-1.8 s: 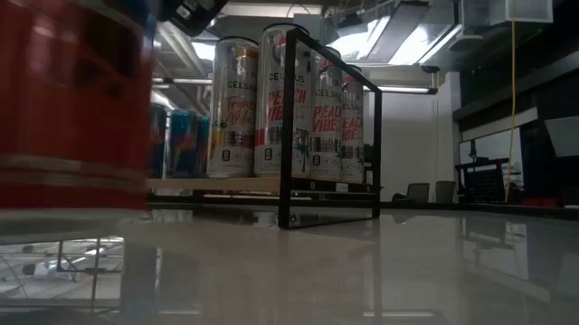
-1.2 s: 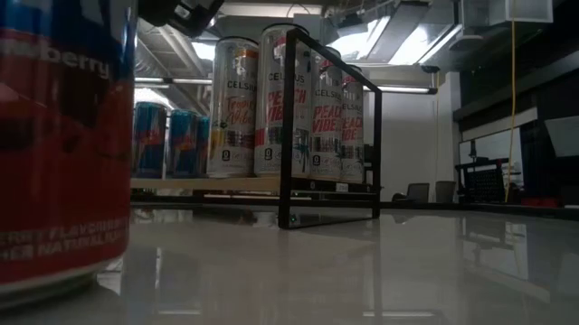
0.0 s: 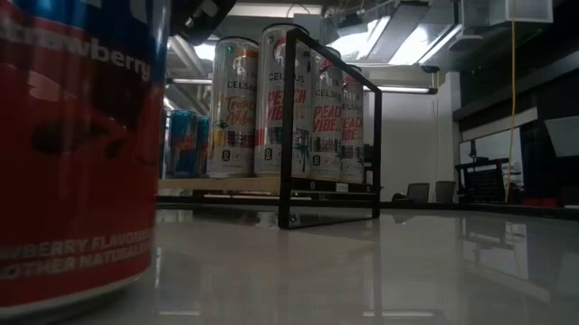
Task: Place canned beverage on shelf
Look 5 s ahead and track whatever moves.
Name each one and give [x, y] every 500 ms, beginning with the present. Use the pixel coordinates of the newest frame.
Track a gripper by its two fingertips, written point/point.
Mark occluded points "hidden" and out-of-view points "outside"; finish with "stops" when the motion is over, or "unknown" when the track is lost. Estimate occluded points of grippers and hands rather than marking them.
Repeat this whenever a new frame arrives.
red strawberry Fanta can: [54, 86] [95, 90] [84, 90] [76, 90] stops
robot's left gripper: [169, 27]/outside [201, 57]/outside outside outside outside outside outside outside outside outside outside
robot's right gripper: outside outside outside outside outside outside outside outside outside outside outside/[87, 26]

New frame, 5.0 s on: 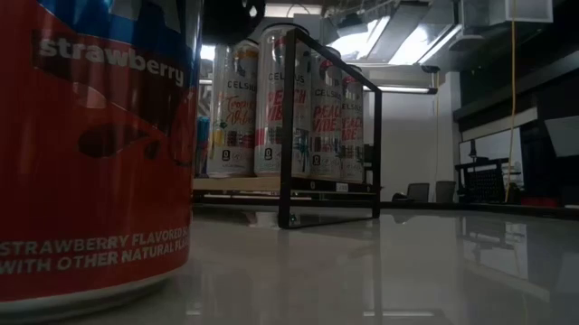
red strawberry Fanta can: [76, 90] [90, 104] [115, 116] [158, 127] [182, 137] [180, 137] [175, 137] [169, 136] [165, 133] [161, 131] [160, 130]
robot's right gripper: outside/[87, 26] outside/[102, 40] [67, 4]/[145, 68] [121, 50]/[187, 84] [144, 72]/[202, 99] [142, 73]/[201, 101] [132, 67]/[194, 99] [119, 68]/[200, 108] [108, 49]/[192, 100] outside/[205, 21] outside

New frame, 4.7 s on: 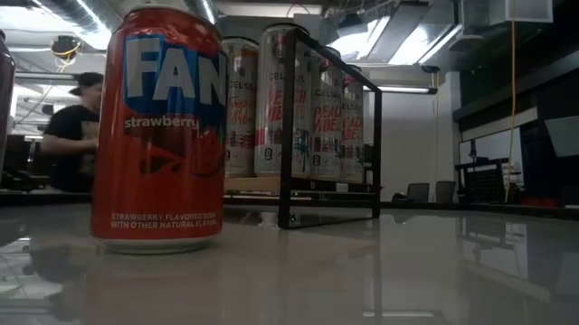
red strawberry Fanta can: [160, 130] [160, 130] [160, 130] [162, 131] [163, 131] [164, 132] [174, 82] [183, 5] [190, 0] hidden [130, 2]
robot's left gripper: outside outside [180, 12]/outside [161, 76]/[175, 24] [169, 115]/[190, 78] [171, 116]/[188, 86] [170, 104]/[184, 71] outside outside outside outside

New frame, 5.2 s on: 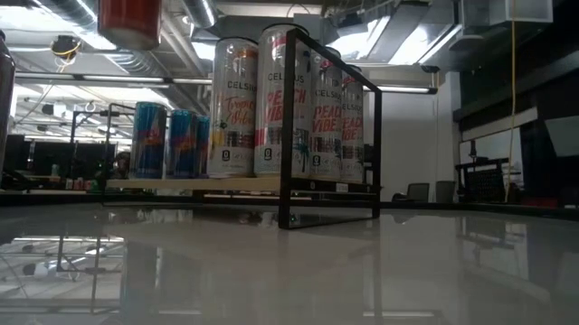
red strawberry Fanta can: [130, 2] [153, 51] [172, 92] [187, 125] [189, 129] stops
robot's left gripper: outside [160, 46]/[157, 24] [191, 96]/[183, 79] [198, 117]/[189, 101] [203, 126]/[194, 113] [201, 128]/[192, 113] [201, 129]/[191, 114] [200, 130]/[192, 114] [200, 130]/[192, 115] [199, 133]/[192, 116] [204, 115]/[196, 92]

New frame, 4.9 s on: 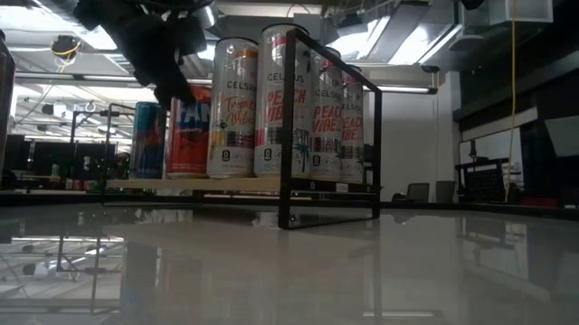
robot's left gripper: [201, 126]/[193, 105] [218, 61]/[209, 22] [202, 18]/outside outside outside outside outside outside [8, 31]/outside [26, 35]/outside [25, 42]/outside
robot's right gripper: outside outside outside outside outside outside/[421, 8] outside/[422, 26] [461, 36]/[443, 71] [467, 68]/[450, 100] [465, 73]/[445, 105] [466, 73]/[445, 106]

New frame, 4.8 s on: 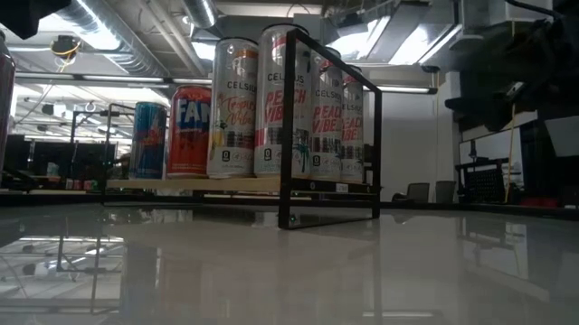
silver Diet Coke can: [0, 126] [0, 126] [0, 126] [13, 130] [65, 141] [94, 147] [95, 147] [97, 147] [97, 149] [102, 147] [105, 145]
robot's left gripper: [26, 32]/outside [17, 85]/outside [11, 121]/outside [7, 121]/outside [90, 137]/[102, 113] [92, 146]/[126, 128] [91, 147]/[128, 124] [93, 147]/[131, 123] [98, 147]/[138, 118] [110, 126]/[115, 87] [123, 113]/[58, 94]

